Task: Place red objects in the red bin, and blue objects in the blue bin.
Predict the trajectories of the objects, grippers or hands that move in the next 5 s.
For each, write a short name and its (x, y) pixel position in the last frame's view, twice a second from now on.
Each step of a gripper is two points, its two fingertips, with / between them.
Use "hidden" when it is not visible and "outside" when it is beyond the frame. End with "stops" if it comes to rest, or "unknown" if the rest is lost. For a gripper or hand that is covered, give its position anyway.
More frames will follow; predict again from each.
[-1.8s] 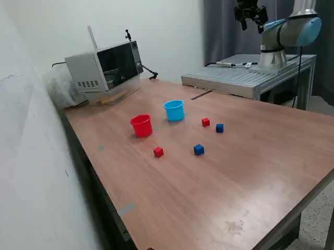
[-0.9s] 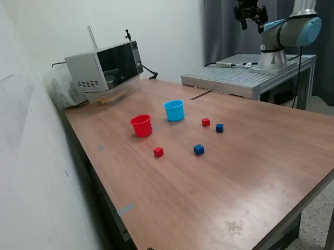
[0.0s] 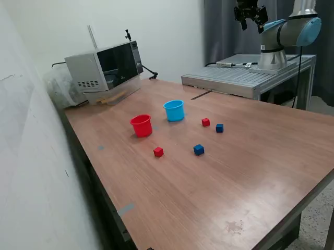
gripper: (246, 29)/(261, 32) (246, 29)/(261, 32) (246, 29)/(261, 32) (246, 29)/(261, 32) (246, 29)/(261, 32) (246, 29)/(261, 32) (242, 30)/(257, 33) (220, 39)/(233, 41) (206, 67)/(218, 71) (200, 93)/(210, 98) (200, 105)/(209, 112)

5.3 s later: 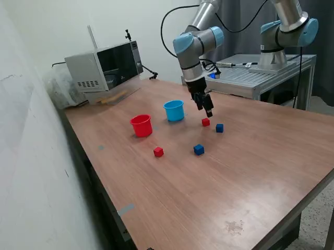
red cube: (206, 122) (206, 122) (204, 120) (190, 110) (161, 91) (141, 101) hidden hidden hidden hidden hidden
gripper: (202, 110)/(211, 116) (203, 115)/(212, 122) (207, 123)/(207, 123) (196, 111)/(196, 111) (163, 93)/(163, 93) (142, 102)/(142, 102) (139, 116)/(139, 116) (135, 115)/(135, 115) (134, 101)/(137, 107) (139, 106)/(150, 110) (149, 138)/(163, 143)

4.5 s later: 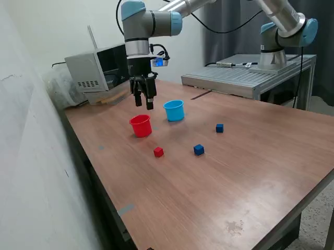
red cube: (158, 152) (158, 152) (158, 152) (158, 152) (150, 136) (143, 120) (138, 110) hidden hidden hidden hidden
gripper: (139, 106)/(150, 110) (149, 138)/(163, 143) (151, 150)/(165, 156) (151, 150)/(165, 156) (153, 149)/(153, 149) (142, 125)/(142, 125) (135, 108)/(135, 108) (137, 109)/(137, 109) (133, 104)/(140, 111) (145, 99)/(155, 106) (169, 103)/(179, 110)

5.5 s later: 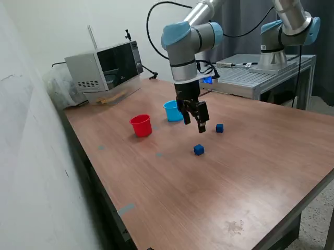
blue cube: (199, 149) (199, 149) (199, 149) (194, 142) (185, 131) (176, 113) (168, 92) hidden hidden hidden hidden
gripper: (189, 124)/(203, 132) (195, 141)/(210, 150) (193, 144)/(207, 154) (200, 152)/(200, 152) (191, 142)/(191, 142) (167, 105)/(167, 105) (167, 93)/(167, 93) (173, 94)/(173, 94) (169, 88)/(175, 98) (181, 85)/(193, 92) (205, 94)/(227, 93)

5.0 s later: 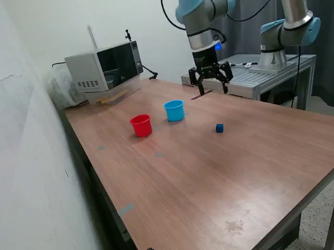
blue cube: (220, 128) (220, 128) (220, 128) (220, 128) (220, 128) (216, 123) (202, 110) (181, 94) (174, 95) hidden hidden
gripper: (205, 94)/(227, 93) (214, 106)/(236, 102) (215, 121)/(237, 118) (214, 127)/(235, 124) (213, 127)/(234, 124) (222, 127)/(222, 127) (203, 109)/(203, 109) (182, 93)/(182, 93) (176, 95)/(176, 95) (171, 98)/(171, 98) (166, 94)/(176, 98)

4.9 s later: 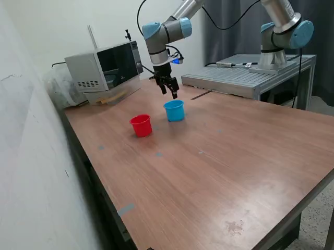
gripper: (165, 94)/(176, 98) (173, 86)/(183, 90) (190, 60)/(203, 63) (211, 38)/(226, 38) (229, 31)/(246, 30) (242, 23)/(260, 20) stops

